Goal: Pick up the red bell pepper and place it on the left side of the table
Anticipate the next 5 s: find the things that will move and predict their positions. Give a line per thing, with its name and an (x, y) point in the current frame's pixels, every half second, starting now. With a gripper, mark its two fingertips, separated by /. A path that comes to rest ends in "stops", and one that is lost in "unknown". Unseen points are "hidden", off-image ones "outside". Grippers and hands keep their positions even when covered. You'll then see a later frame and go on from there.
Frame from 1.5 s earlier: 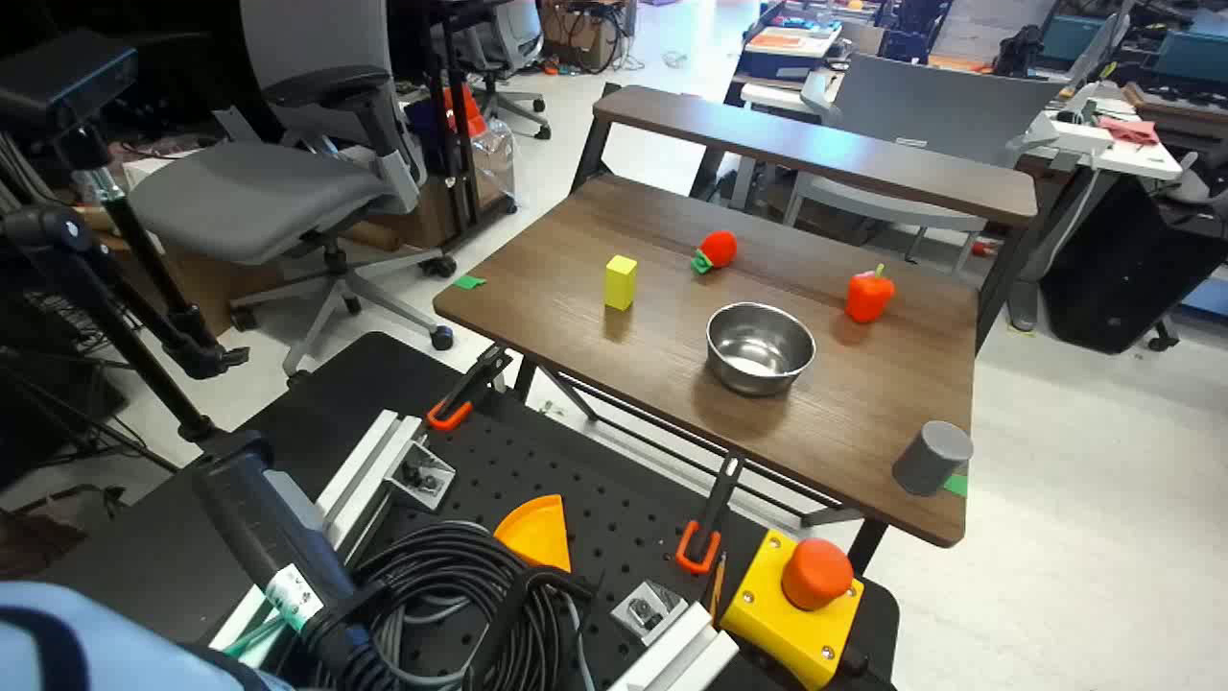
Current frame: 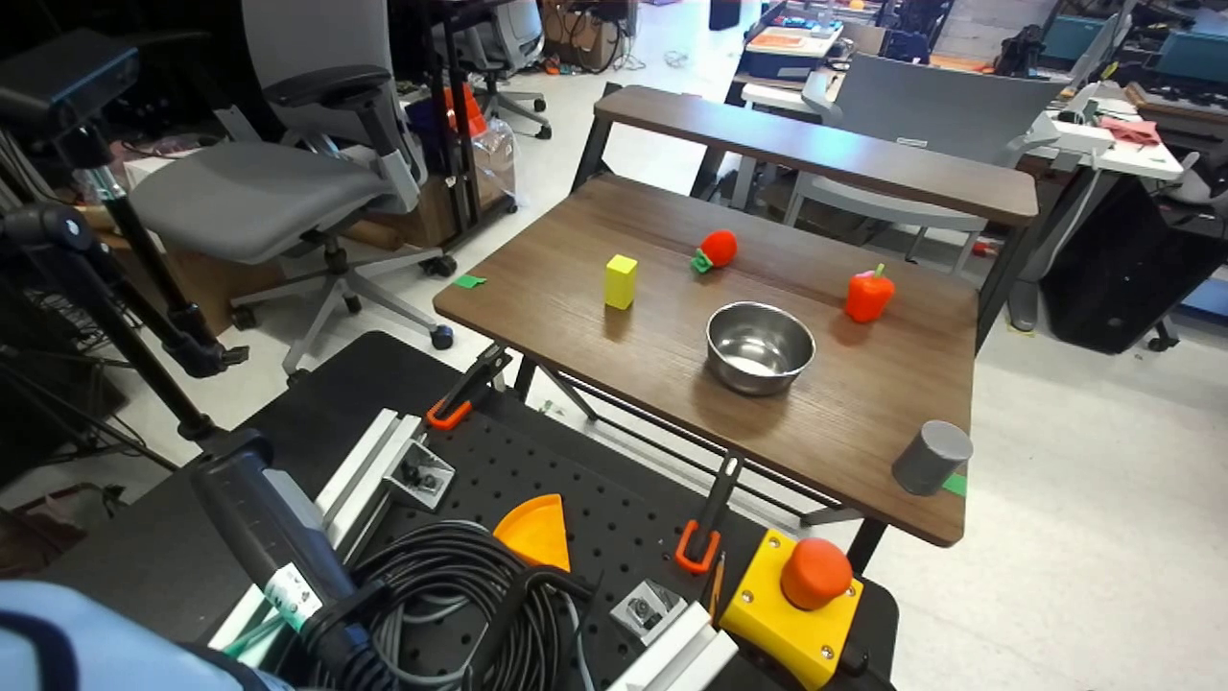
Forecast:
red bell pepper: (869, 296) (869, 296) (869, 296) (869, 296) (868, 296) (866, 296) (860, 269) (764, 175) (614, 182) (526, 226) (516, 261)
black two-finger gripper: outside outside (821, 165)/(900, 200) (841, 226)/(902, 264) (842, 261)/(895, 296) (846, 279)/(880, 303) (844, 257)/(873, 274) (747, 165)/(781, 175) (594, 178)/(631, 182) (506, 225)/(543, 224) (492, 257)/(536, 252)

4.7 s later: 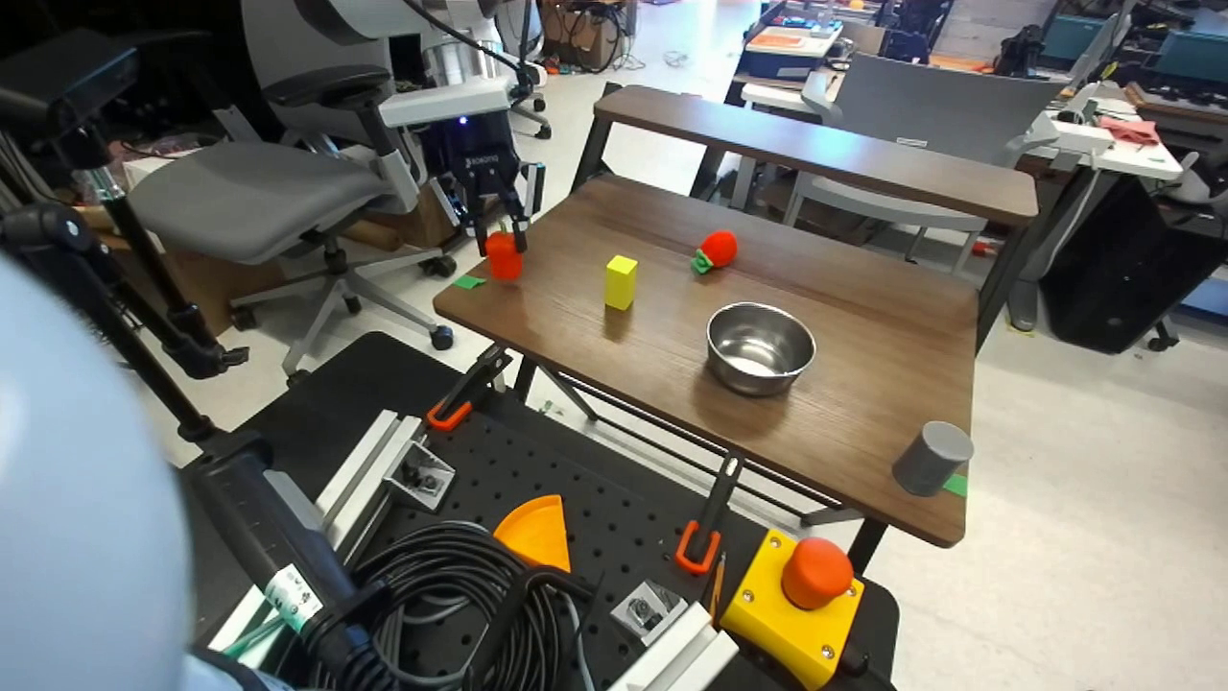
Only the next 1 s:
red bell pepper: (505, 255) (526, 266) (548, 277)
black two-finger gripper: (485, 255)/(522, 251) (498, 258)/(549, 253) (511, 261)/(576, 255)

